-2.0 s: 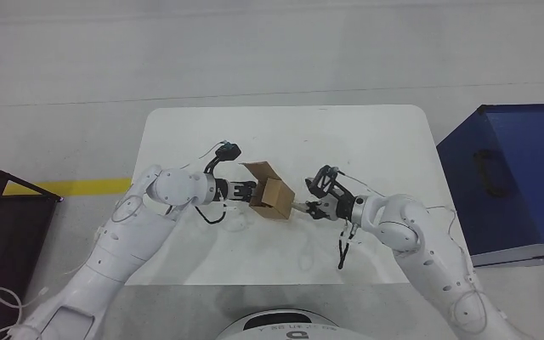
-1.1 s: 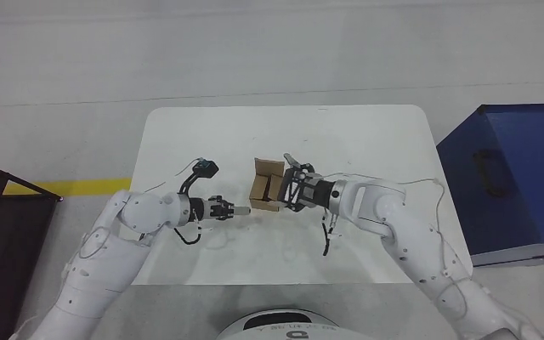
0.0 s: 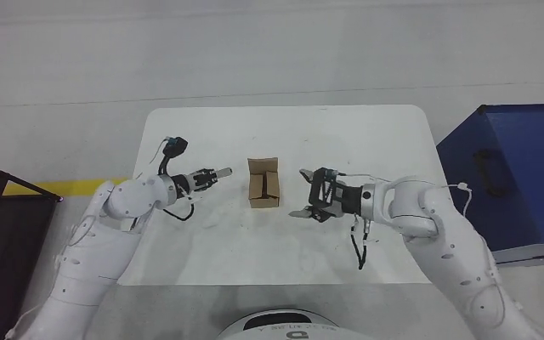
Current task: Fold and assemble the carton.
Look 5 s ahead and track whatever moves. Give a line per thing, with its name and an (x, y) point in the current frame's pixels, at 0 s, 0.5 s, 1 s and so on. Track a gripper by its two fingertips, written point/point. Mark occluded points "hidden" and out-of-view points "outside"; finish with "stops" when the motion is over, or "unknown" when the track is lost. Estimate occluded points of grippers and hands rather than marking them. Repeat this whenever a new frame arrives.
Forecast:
small brown cardboard carton: (264, 184) (264, 184) (260, 184) (259, 184) (258, 184) (253, 184) (246, 184) (242, 185) stops
robot's left gripper: (204, 180)/(232, 170) (211, 155)/(243, 145) (230, 167)/(261, 163) (224, 177)/(256, 177) (222, 180)/(254, 181) (221, 182)/(253, 183) (221, 183)/(253, 184) (217, 176)/(242, 170) (227, 168)/(246, 167) (229, 171)/(248, 172) (229, 173)/(250, 175)
robot's right gripper: (290, 220)/(300, 173) (281, 211)/(309, 173) (273, 200)/(302, 167) (267, 219)/(285, 178) (256, 199)/(272, 174) (254, 193)/(271, 166) (254, 187)/(266, 168) (251, 188)/(264, 167) stops

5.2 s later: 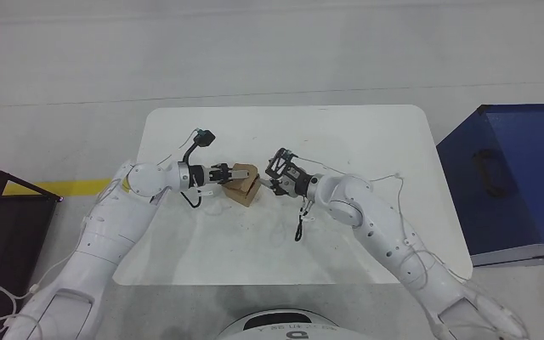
small brown cardboard carton: (241, 185) (241, 185) (241, 185) (242, 186) (243, 187) (243, 187) (243, 187) (245, 188) (253, 190) stops
robot's left gripper: (228, 172)/(249, 174) (228, 172)/(249, 174) (228, 173)/(249, 175) (231, 178)/(253, 180) (231, 181)/(254, 183) (230, 182)/(254, 185) (227, 183)/(253, 186) (228, 185)/(254, 189) (233, 175)/(250, 181) (178, 178)/(188, 180) (182, 187)/(192, 190)
robot's right gripper: (257, 185)/(271, 162) (258, 192)/(275, 163) (249, 189)/(263, 164) (245, 190)/(259, 166) (250, 193)/(265, 165) (258, 188)/(277, 158) (257, 188)/(277, 156) (257, 182)/(279, 153) (262, 174)/(274, 158) (256, 180)/(256, 180) (248, 187)/(248, 186)

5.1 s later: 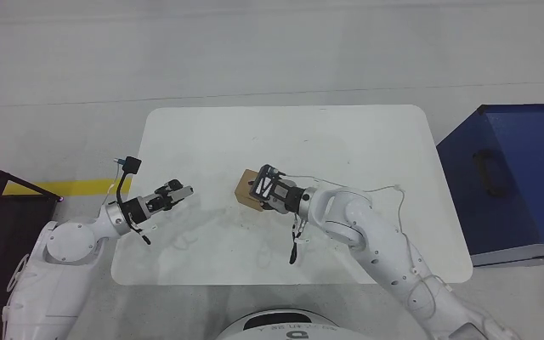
small brown cardboard carton: (253, 190) (253, 190) (253, 190) (253, 190) (253, 190) (253, 190) (253, 190) (248, 195) (245, 198) (249, 195) (252, 187)
robot's left gripper: (182, 187)/(192, 190) (182, 187)/(192, 190) (182, 187)/(192, 190) (182, 187)/(192, 190) (182, 187)/(192, 190) (182, 187)/(192, 190) (182, 187)/(192, 190) (182, 187)/(192, 190) (194, 199)/(220, 218) (213, 178)/(243, 214) (219, 165)/(251, 200)
robot's right gripper: (248, 187)/(248, 186) (248, 187)/(248, 186) (248, 187)/(248, 186) (257, 171)/(259, 169) (250, 173)/(250, 173) (248, 178)/(248, 177) (248, 173)/(249, 173) (258, 174)/(258, 174) (276, 163)/(277, 163) (301, 177)/(301, 177) (309, 176)/(310, 176)

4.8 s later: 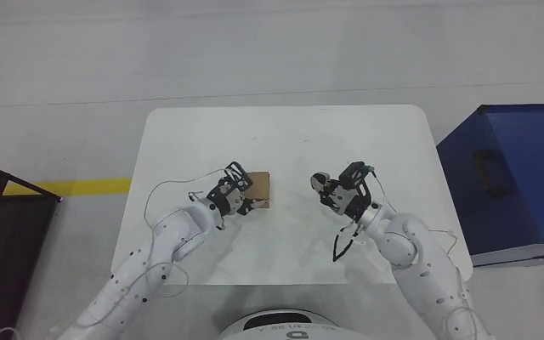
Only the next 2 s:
small brown cardboard carton: (255, 190) (246, 183) (248, 184) (279, 201) (293, 210)
robot's left gripper: (235, 166)/(266, 203) (191, 157)/(229, 186) (201, 149)/(238, 178) (240, 152)/(268, 188) (262, 141)/(291, 180)
robot's right gripper: (309, 178)/(309, 178) (310, 174)/(311, 173) (314, 176)/(315, 176) (306, 183)/(306, 182) (316, 186)/(317, 186)

